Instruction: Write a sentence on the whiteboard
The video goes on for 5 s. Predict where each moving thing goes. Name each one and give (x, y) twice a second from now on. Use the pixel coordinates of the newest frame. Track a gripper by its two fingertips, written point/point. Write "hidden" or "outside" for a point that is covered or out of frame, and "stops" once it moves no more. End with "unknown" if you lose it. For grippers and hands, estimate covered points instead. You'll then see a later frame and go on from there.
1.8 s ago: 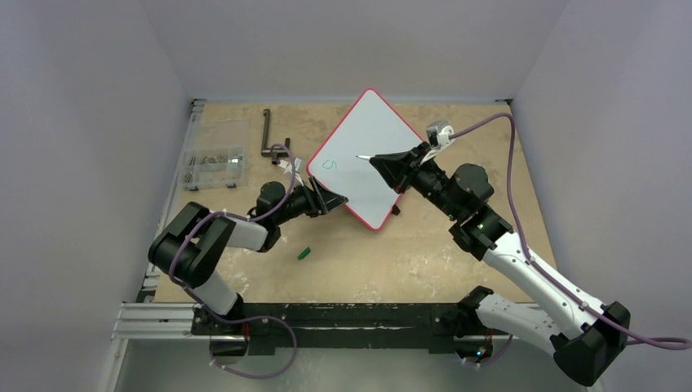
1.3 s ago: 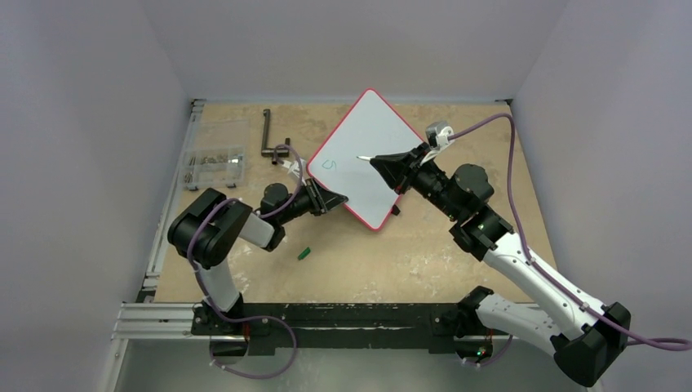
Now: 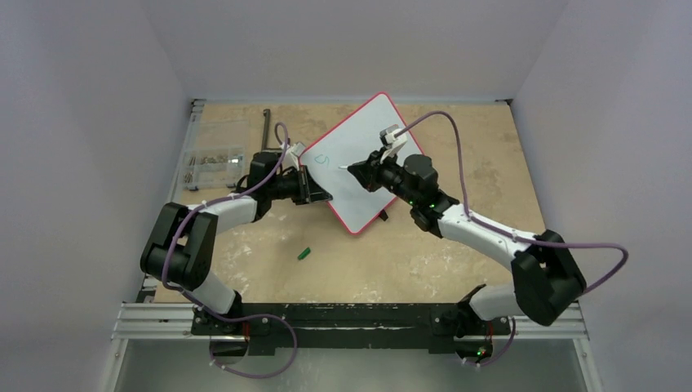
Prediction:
white marker pen: (349, 168) (340, 155) (338, 152) (335, 150) (336, 146) (342, 141) (339, 140) (336, 138) (341, 146) stops
robot's right gripper: (350, 166)/(352, 165) (340, 151)/(343, 150) (336, 151)/(338, 150) (335, 148)/(338, 147) (339, 144)/(341, 143) (344, 139)/(346, 138) (340, 137)/(342, 136) (337, 136)/(339, 135) (342, 146)/(344, 145) (347, 153)/(349, 152) (346, 145)/(348, 144)

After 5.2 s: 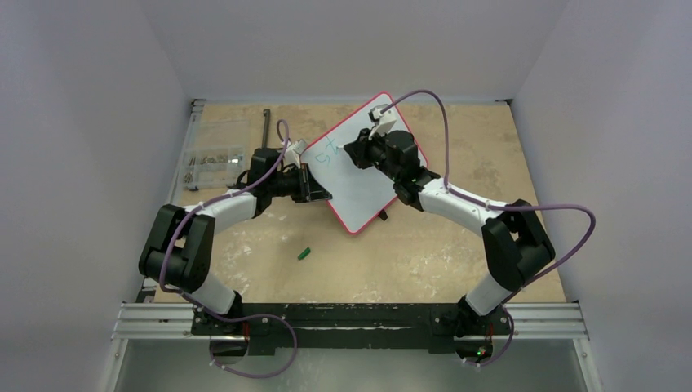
white marker pen: (346, 147) (347, 142) (347, 139) (347, 138) (347, 136) (347, 133) (350, 139) (364, 137) (364, 135) (360, 127) (360, 123)
robot's right gripper: (347, 145)/(349, 145) (349, 140)/(351, 140) (349, 137)/(352, 136) (352, 136)/(355, 136) (356, 130)/(358, 129) (348, 132)/(350, 132) (351, 139)/(353, 138) (365, 136)/(367, 136) (365, 134)/(367, 134) (361, 118)/(363, 118) (362, 122)/(364, 121)

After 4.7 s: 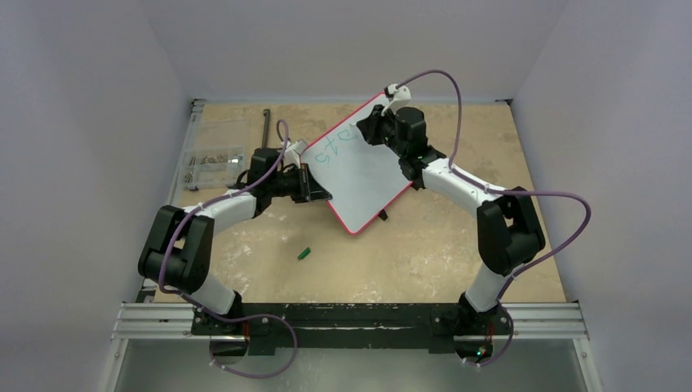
white marker pen: (358, 123) (361, 122) (364, 126) (367, 130) (366, 127) (361, 120) (367, 119) (368, 124) (366, 130) (368, 130) (372, 126)
robot's right gripper: (360, 123)/(362, 122) (362, 122)/(365, 122) (368, 137)/(370, 137) (372, 141)/(374, 141) (364, 118)/(367, 118) (362, 119)/(364, 119) (368, 118)/(370, 118) (370, 124)/(373, 124) (365, 130)/(367, 130) (369, 129)/(371, 129) (374, 125)/(376, 125)

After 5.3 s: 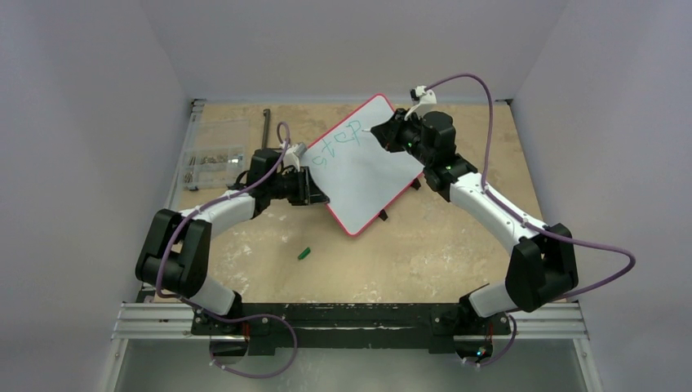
white marker pen: (372, 130) (373, 131) (373, 129) (374, 128) (375, 126) (376, 141) (375, 145) (373, 148) (368, 159) (357, 182) (345, 188)
robot's left gripper: (324, 199)/(328, 199) (321, 195)/(330, 196) (315, 192)/(330, 193) (306, 193)/(327, 194) (291, 164)/(313, 166) (302, 137)/(314, 138) (307, 141)/(314, 140) (312, 149)/(317, 147) (316, 152)/(317, 151) stops
robot's right gripper: (374, 128)/(376, 128) (374, 130)/(376, 129) (375, 128)/(377, 128) (377, 127)/(379, 127) (378, 124)/(381, 124) (379, 140)/(381, 139) (377, 144)/(379, 143) (375, 147)/(377, 146) (372, 154)/(374, 154) (356, 182)/(358, 181) (345, 188)/(347, 187)

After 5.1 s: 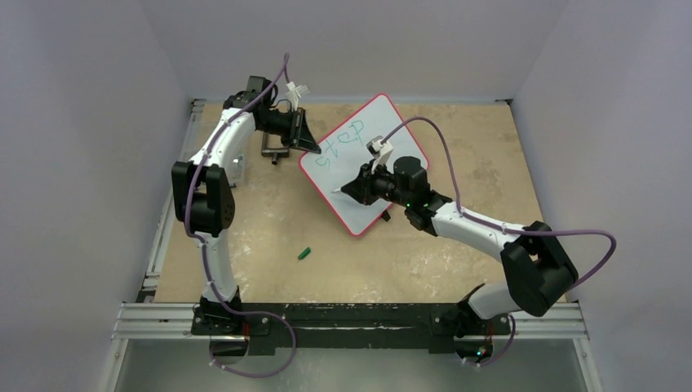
white marker pen: (342, 189) (339, 183) (337, 179) (338, 178) (341, 177) (343, 177) (343, 175) (336, 170) (333, 173) (335, 173) (339, 167)
robot's right gripper: (343, 187)/(345, 185) (339, 181)/(341, 180) (337, 177)/(339, 176) (340, 174)/(342, 173) (344, 180)/(346, 179) (346, 177)/(348, 176) (344, 174)/(346, 173) (337, 167)/(339, 166) (335, 171)/(337, 170) (336, 170)/(338, 169) (341, 165)/(343, 164)

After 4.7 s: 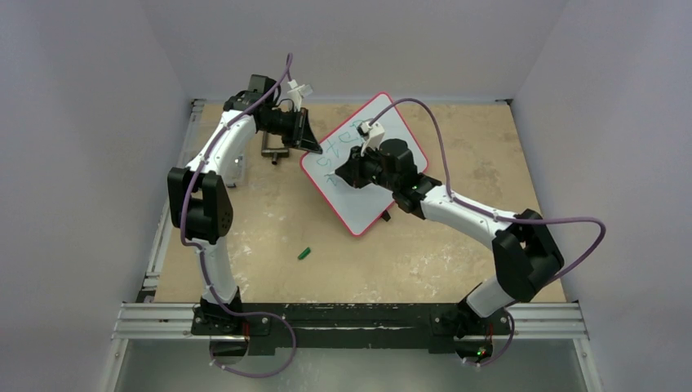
white marker pen: (336, 172) (341, 165) (341, 166) (342, 167) (343, 169) (348, 175) (347, 173) stops
robot's right gripper: (338, 170)/(340, 169) (347, 162)/(349, 161) (353, 165)/(355, 165) (346, 172)/(348, 172) (345, 167)/(347, 166) (349, 173)/(351, 173) (349, 172)/(351, 172) (347, 165)/(349, 164) (349, 166)/(351, 165) (353, 171)/(355, 170) (351, 163)/(353, 162)

